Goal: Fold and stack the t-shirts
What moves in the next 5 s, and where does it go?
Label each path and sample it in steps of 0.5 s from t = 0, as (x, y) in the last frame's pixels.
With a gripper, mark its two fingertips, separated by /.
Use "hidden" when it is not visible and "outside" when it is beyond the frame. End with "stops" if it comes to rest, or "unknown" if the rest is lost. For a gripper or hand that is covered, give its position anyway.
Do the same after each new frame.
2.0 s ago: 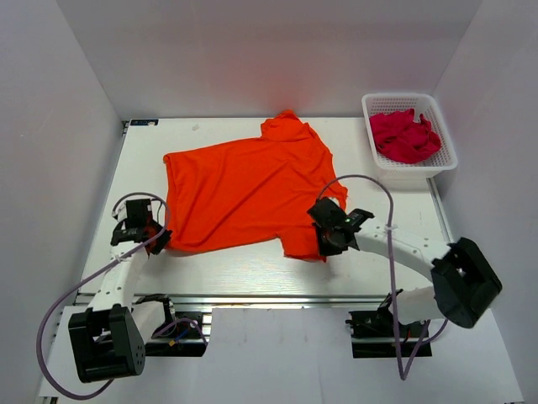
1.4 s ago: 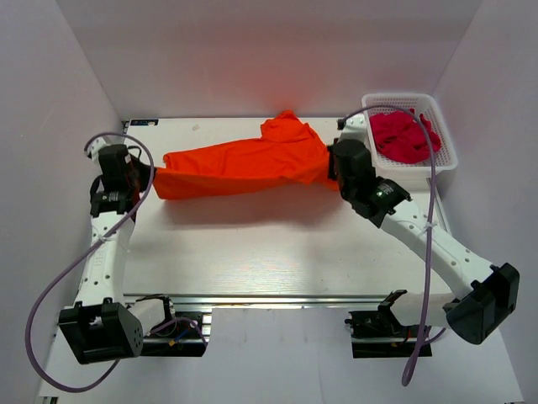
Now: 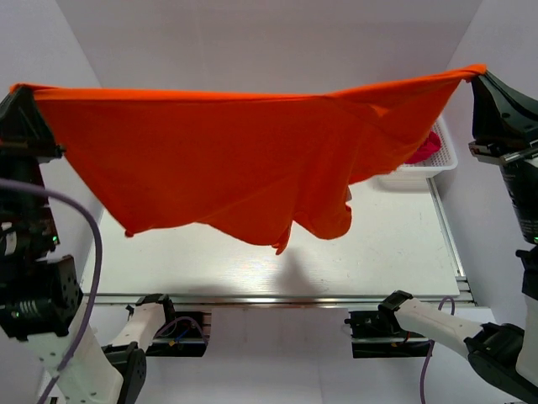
orange t-shirt: (239, 153) (235, 201) (250, 210) (248, 202) (250, 195) (253, 188) (250, 187) (250, 188) (250, 194) (251, 200) (251, 204)
robot's left gripper: (19, 82)/(19, 82) (28, 118)/(28, 118) (104, 122)/(104, 122) (140, 128)/(140, 128) (153, 131)/(153, 131) (165, 120)/(165, 120) (174, 120)/(174, 120) (175, 122)/(175, 122) (173, 135)/(173, 135) (165, 145)/(165, 145) (161, 179)/(172, 174)
robot's right gripper: (475, 64)/(475, 64) (474, 107)/(474, 107) (380, 106)/(380, 106) (345, 114)/(345, 114) (335, 113)/(335, 113) (329, 109)/(329, 109) (318, 110)/(318, 110) (312, 115)/(312, 115) (314, 131)/(314, 131) (318, 161)/(318, 161) (316, 199)/(322, 198)

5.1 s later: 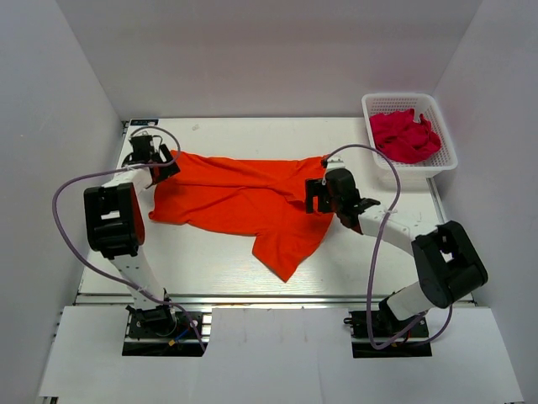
orange t-shirt: (251, 205) (251, 205) (252, 201) (266, 186) (266, 185) (266, 185) (266, 185) (266, 185) (266, 185) (266, 182) (265, 177)
robot's left gripper: (153, 182)/(174, 171) (160, 145)/(181, 135) (176, 156)/(194, 147) (178, 156)/(195, 145) (170, 153)/(189, 142) (162, 215)/(181, 204) (163, 220)/(173, 213) (167, 213)/(169, 211) (173, 210)/(173, 210) (179, 207)/(179, 207) (171, 188)/(171, 188)
robot's right gripper: (306, 201)/(330, 198) (293, 170)/(316, 168) (303, 164)/(324, 169) (309, 142)/(327, 147) (306, 144)/(328, 140) (315, 200)/(339, 199) (313, 225)/(336, 222) (304, 251)/(326, 243) (312, 243)/(313, 243) (308, 236)/(308, 236) (312, 204)/(312, 204)

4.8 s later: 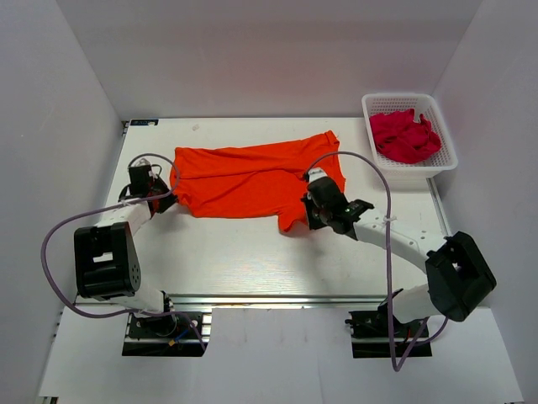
orange t-shirt: (265, 180) (265, 173) (265, 169) (264, 168) (264, 167) (263, 167) (263, 166) (259, 162) (256, 161) (240, 176) (242, 206)
robot's left gripper: (176, 199)/(176, 199) (165, 171)/(165, 171) (169, 166)/(169, 166) (173, 160)/(173, 160) (167, 164)/(181, 151) (169, 153)/(187, 140) (195, 167)/(212, 156) (193, 168)/(210, 158) (186, 172)/(205, 163) (184, 206)/(204, 194) (214, 229)/(234, 225)
robot's right gripper: (308, 219)/(308, 219) (320, 189)/(320, 189) (323, 165)/(323, 165) (320, 148)/(320, 148) (314, 143)/(320, 141) (299, 154)/(317, 151) (293, 167)/(311, 168) (281, 152)/(297, 153) (254, 124)/(269, 125) (276, 136)/(295, 136) (279, 160)/(299, 161)

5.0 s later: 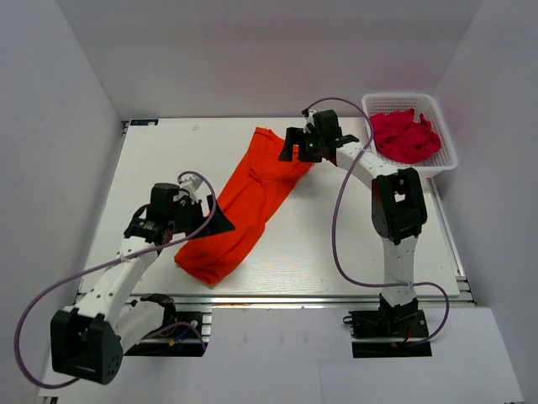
orange t-shirt: (242, 206) (242, 206) (262, 205) (281, 193) stops
robot's left gripper: (214, 232)/(234, 228) (214, 247)/(236, 243) (253, 255)/(273, 255) (266, 246)/(288, 252) (225, 245)/(252, 244) (220, 243)/(246, 241) (217, 248)/(243, 246) (217, 254)/(242, 252) (227, 251)/(249, 251) (245, 252)/(256, 253) (250, 258)/(250, 258)
robot's right gripper: (279, 159)/(299, 160) (272, 167)/(291, 167) (274, 147)/(292, 150) (292, 138)/(308, 141) (286, 152)/(306, 150) (277, 239)/(295, 233) (265, 250)/(283, 243) (249, 244)/(266, 236) (271, 241)/(291, 233) (286, 256)/(301, 253) (296, 264)/(296, 264)

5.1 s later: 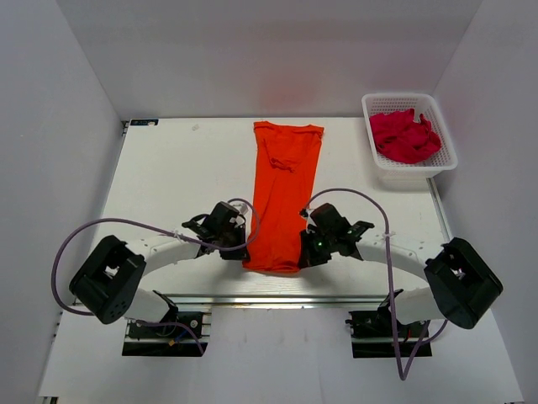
orange t-shirt: (282, 194) (284, 198) (287, 179) (287, 173) stops
robot's left gripper: (249, 259)/(249, 259) (252, 256)/(252, 256) (266, 201)/(266, 201) (268, 171)/(268, 171) (266, 176)/(271, 175) (238, 161)/(259, 156) (227, 207)/(249, 204) (225, 215)/(247, 213) (229, 213)/(251, 211) (235, 202)/(254, 201) (249, 207)/(259, 207)
robot's right gripper: (298, 267)/(298, 267) (296, 264)/(296, 264) (299, 213)/(299, 213) (307, 179)/(307, 179) (309, 177)/(309, 177) (296, 161)/(317, 159) (270, 195)/(285, 190) (273, 177)/(283, 176) (274, 172)/(284, 170) (294, 197)/(310, 196) (297, 218)/(311, 220)

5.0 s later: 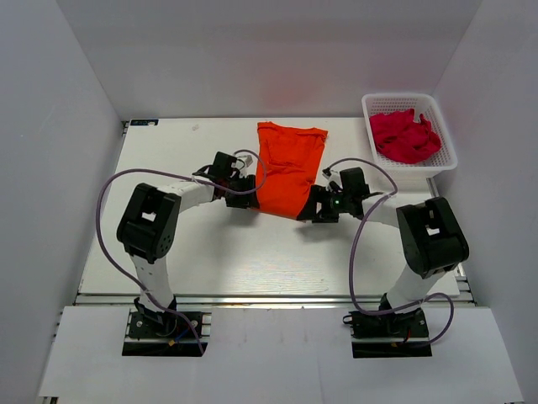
orange t-shirt: (287, 171) (288, 170) (287, 172) (287, 180) (287, 197) (287, 207) stops
robot's left gripper: (248, 207)/(259, 207) (259, 209)/(259, 209) (259, 210)/(259, 210) (257, 217)/(257, 217) (254, 217)/(254, 217) (256, 206)/(256, 206) (260, 185)/(260, 185) (261, 180)/(261, 180) (244, 176)/(267, 175) (256, 189)/(272, 191) (271, 197)/(271, 197)
robot's right gripper: (297, 218)/(311, 220) (299, 219)/(301, 220) (297, 213)/(304, 214) (303, 216)/(303, 216) (311, 220)/(311, 220) (314, 216)/(314, 216) (314, 194)/(314, 194) (313, 185)/(313, 185) (303, 176)/(323, 180) (311, 184)/(333, 188) (318, 191)/(340, 194)

